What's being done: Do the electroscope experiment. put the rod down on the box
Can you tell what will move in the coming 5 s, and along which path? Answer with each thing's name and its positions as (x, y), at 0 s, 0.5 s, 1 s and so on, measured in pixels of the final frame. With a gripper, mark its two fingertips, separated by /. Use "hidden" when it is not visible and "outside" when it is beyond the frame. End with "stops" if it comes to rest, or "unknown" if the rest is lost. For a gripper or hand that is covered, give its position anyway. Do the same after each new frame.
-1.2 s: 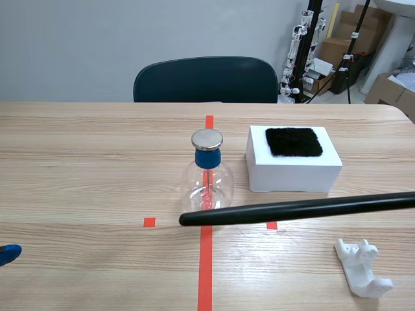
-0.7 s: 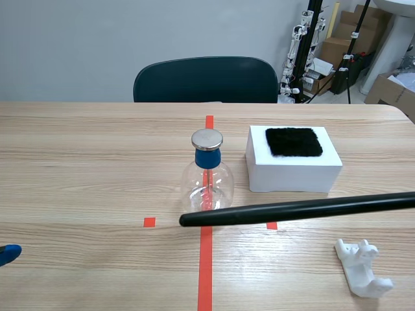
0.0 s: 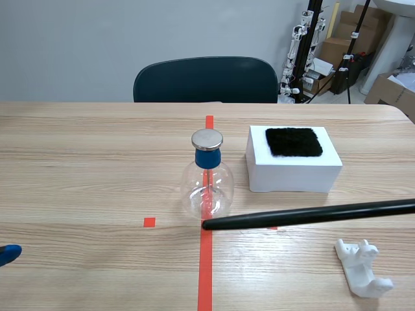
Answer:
black rubber rod: (367, 211) (351, 226) (336, 241) (319, 258) (306, 257) (301, 274) (295, 280) (288, 283) stops
robot's right gripper: outside (395, 217)/(395, 207) (366, 250)/(365, 241) (345, 264)/(343, 256) (327, 262)/(325, 254) (330, 286)/(328, 278) (324, 290)/(322, 281) (320, 283)/(318, 275) (328, 310)/(319, 282) outside/(316, 256) outside/(318, 253)

